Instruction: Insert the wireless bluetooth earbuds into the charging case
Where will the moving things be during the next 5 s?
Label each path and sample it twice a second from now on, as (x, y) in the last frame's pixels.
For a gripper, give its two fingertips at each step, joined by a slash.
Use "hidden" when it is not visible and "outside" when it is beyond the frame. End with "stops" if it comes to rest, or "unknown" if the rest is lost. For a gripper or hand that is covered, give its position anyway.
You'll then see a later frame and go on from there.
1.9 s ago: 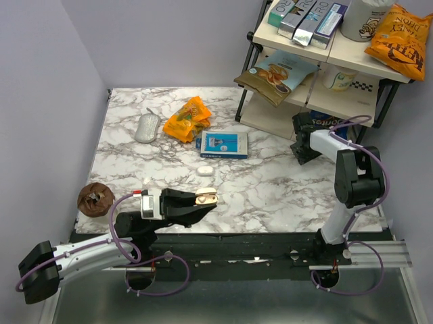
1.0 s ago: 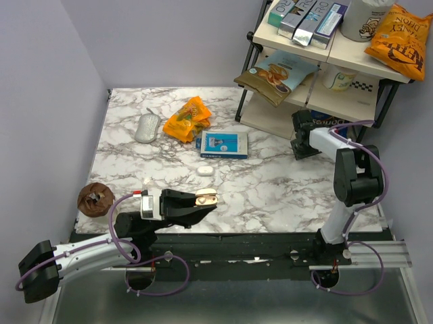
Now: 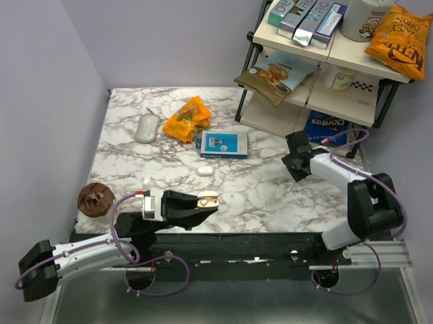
beige earbud charging case: (208, 200) (212, 200) (216, 199) (217, 199) (220, 199) (221, 199) (218, 200) (219, 201) (221, 203) (225, 204) (216, 199)
robot's left gripper: (217, 200)/(217, 207) (220, 200)/(221, 208) (224, 198)/(225, 205) (224, 199)/(226, 206) (227, 199)/(228, 206) (228, 199)/(229, 206) (225, 200)/(226, 207) (225, 201)/(227, 208) (227, 203)/(229, 210) (232, 204)/(233, 211) (223, 198)/(225, 205)
robot's right gripper: (287, 164)/(294, 175) (289, 137)/(289, 137) (297, 148)/(297, 148) (305, 148)/(305, 148) (302, 145)/(302, 145) (301, 150)/(301, 150) (300, 150)/(300, 150) (298, 153)/(298, 153) (299, 157)/(299, 157) (297, 156)/(306, 162) (288, 150)/(295, 161)

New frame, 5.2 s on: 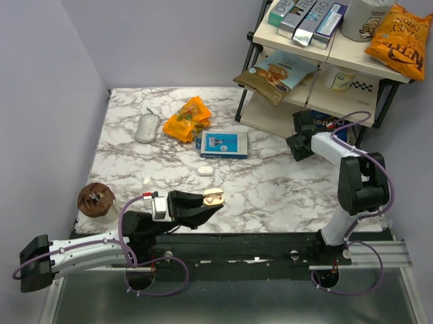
beige earbud charging case: (213, 198) (216, 198) (216, 198) (216, 199) (217, 200) (217, 202) (218, 206) (220, 206) (223, 205) stops
beige earbud: hidden (300, 155) (300, 155) (297, 154) (294, 155) (291, 159) hidden hidden hidden hidden hidden
robot's left gripper: (221, 197)/(223, 204) (223, 198)/(225, 204) (224, 198)/(226, 204) (223, 198)/(225, 205) (224, 199)/(225, 206) (224, 203)/(226, 210) (225, 207)/(226, 214) (224, 203)/(226, 210) (229, 203)/(231, 210) (232, 204)/(234, 211) (233, 204)/(235, 211)
robot's right gripper: (291, 146)/(296, 157) (302, 153)/(306, 163) (301, 149)/(305, 160) (299, 151)/(302, 159) (297, 152)/(302, 160) (293, 162)/(300, 169) (292, 176)/(302, 183) (288, 155)/(288, 155) (287, 159)/(287, 159) (286, 171)/(286, 171) (287, 154)/(293, 160)

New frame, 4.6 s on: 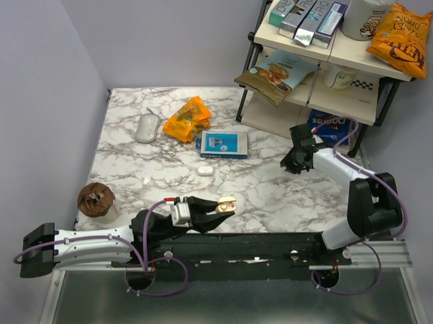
beige earbud: hidden hidden (292, 159) (293, 161) (293, 162) (293, 163) (295, 169) (296, 172) (298, 173) (299, 173) hidden
robot's right gripper: (283, 166)/(287, 169) (287, 155)/(292, 160) (291, 156)/(297, 161) (291, 159)/(297, 164) (291, 159)/(296, 163) (293, 163)/(296, 165) (292, 168)/(299, 173) (295, 168)/(300, 174) (299, 172)/(301, 175) (295, 172)/(297, 174) (263, 163)/(265, 164)

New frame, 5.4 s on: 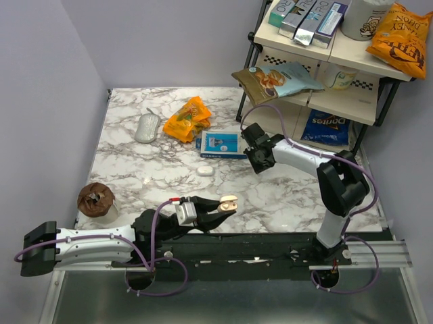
beige earbud charging case: (228, 204) (227, 204) (227, 203) (228, 202) (229, 202) (229, 202) (229, 202) (229, 202) (229, 199) (232, 185) (240, 160)
robot's left gripper: (233, 203)/(236, 210) (233, 203)/(235, 210) (232, 202)/(234, 209) (232, 202)/(235, 208) (233, 202)/(236, 209) (234, 203)/(236, 209) (234, 203)/(236, 209) (234, 203)/(237, 209) (233, 200)/(236, 206) (233, 182)/(237, 186) (245, 156)/(249, 161)
robot's right gripper: (258, 171)/(260, 170) (257, 176)/(263, 173) (252, 161)/(273, 157) (251, 167)/(263, 168) (255, 169)/(264, 170) (256, 171)/(263, 172) (259, 172)/(262, 172) (259, 172)/(262, 172) (262, 161)/(265, 162) (262, 134)/(265, 134) (263, 121)/(266, 120)

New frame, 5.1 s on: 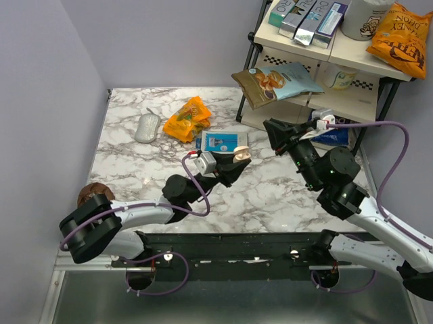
beige earbud charging case: (242, 155) (247, 155) (249, 148) (249, 145) (249, 144) (249, 145) (250, 145) (250, 144) (251, 146) (248, 155) (247, 159)
beige earbud: hidden hidden hidden hidden hidden hidden hidden (252, 145) (254, 147) (252, 157) hidden
robot's left gripper: (247, 154)/(250, 158) (252, 154)/(255, 159) (254, 147)/(257, 153) (255, 144)/(258, 149) (255, 144)/(258, 149) (255, 144)/(258, 150) (255, 145)/(258, 150) (256, 143)/(259, 148) (256, 144)/(259, 149) (254, 157)/(256, 163) (253, 157)/(254, 163)
robot's right gripper: (266, 120)/(269, 119) (265, 128)/(269, 126) (263, 134)/(266, 132) (255, 139)/(258, 137) (256, 138)/(259, 136) (255, 139)/(258, 137) (255, 139)/(258, 137) (252, 142)/(261, 135) (273, 124)/(284, 120) (254, 128)/(255, 128) (250, 140)/(252, 139)

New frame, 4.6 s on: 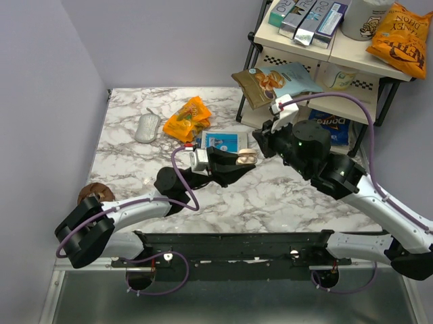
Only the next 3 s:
beige earbud charging case: (247, 157) (247, 159) (244, 159) (240, 157) hidden hidden (248, 178)
robot's left gripper: (253, 157)/(255, 163) (253, 157)/(255, 163) (253, 156)/(255, 162) (245, 166)/(248, 168) (253, 173)/(257, 174) (246, 178)/(253, 178) (227, 177)/(245, 176)
robot's right gripper: (253, 132)/(254, 131) (250, 142)/(252, 141) (253, 144)/(262, 139) (272, 145)/(286, 145) (275, 152)/(289, 151) (275, 156)/(289, 156) (274, 160)/(288, 159)

